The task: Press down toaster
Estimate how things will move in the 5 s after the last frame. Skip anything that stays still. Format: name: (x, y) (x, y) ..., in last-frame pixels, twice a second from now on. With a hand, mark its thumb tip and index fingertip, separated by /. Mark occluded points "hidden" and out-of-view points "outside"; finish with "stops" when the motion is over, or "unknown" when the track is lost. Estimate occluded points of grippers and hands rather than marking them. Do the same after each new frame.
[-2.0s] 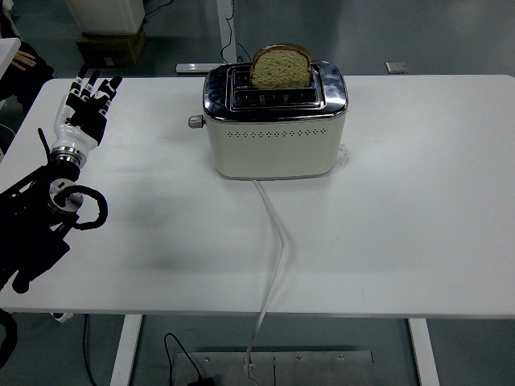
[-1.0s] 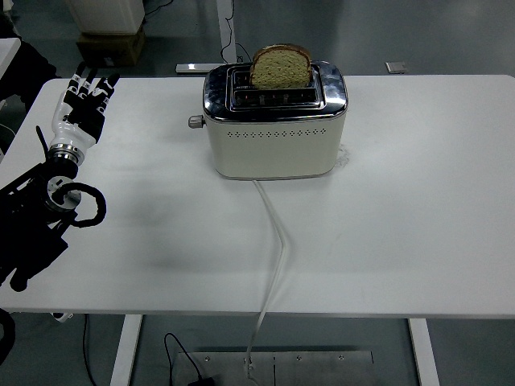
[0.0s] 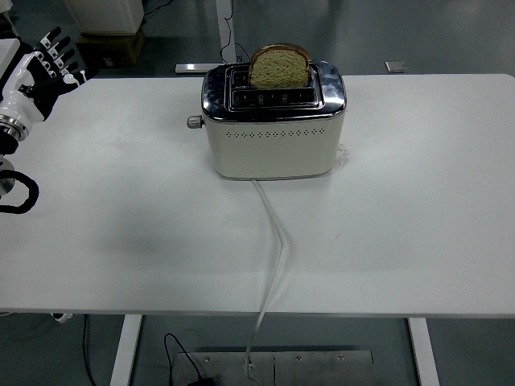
black and white robot hand: (97, 71)/(59, 29) (121, 84)/(96, 21) (125, 119)/(119, 48) (132, 151)/(145, 80) (135, 170)/(157, 101) (143, 178)/(168, 111) (155, 179)/(180, 113) (161, 182)/(187, 116) (168, 188)/(194, 122) (172, 188)/(196, 123) (174, 192)/(197, 127)

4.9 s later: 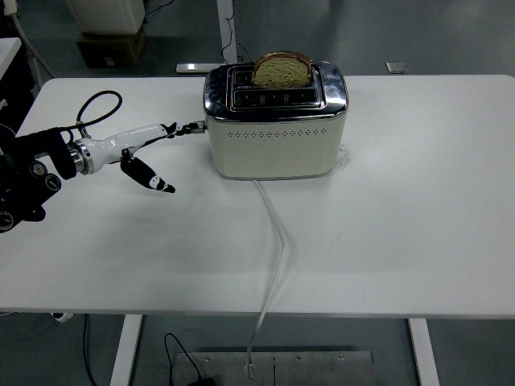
silver toaster lever: (198, 127) (199, 132) (200, 136) (201, 139) (199, 132) (196, 121) stops
slice of bread: (282, 76) (282, 83) (282, 87) (282, 91) (281, 83) (282, 70) stops
black and white robot hand: (175, 191)/(198, 125) (173, 196)/(195, 131) (176, 199)/(197, 135) (179, 203)/(199, 139) (175, 207)/(192, 145) (174, 189)/(179, 127) (164, 156)/(153, 98) (140, 122)/(114, 77) (119, 117)/(88, 84) (120, 106)/(86, 81) (117, 94)/(81, 74)

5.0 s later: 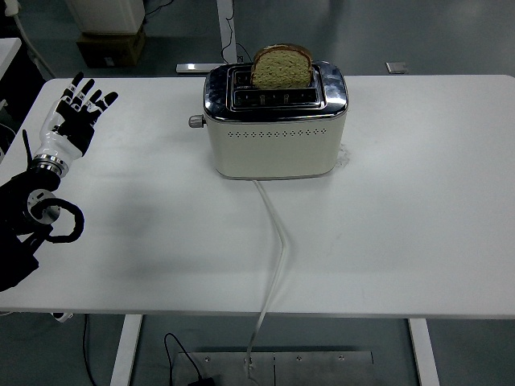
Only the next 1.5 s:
black and white robot hand: (117, 94)/(81, 74) (121, 91)/(85, 76) (125, 90)/(90, 78) (137, 95)/(102, 81)

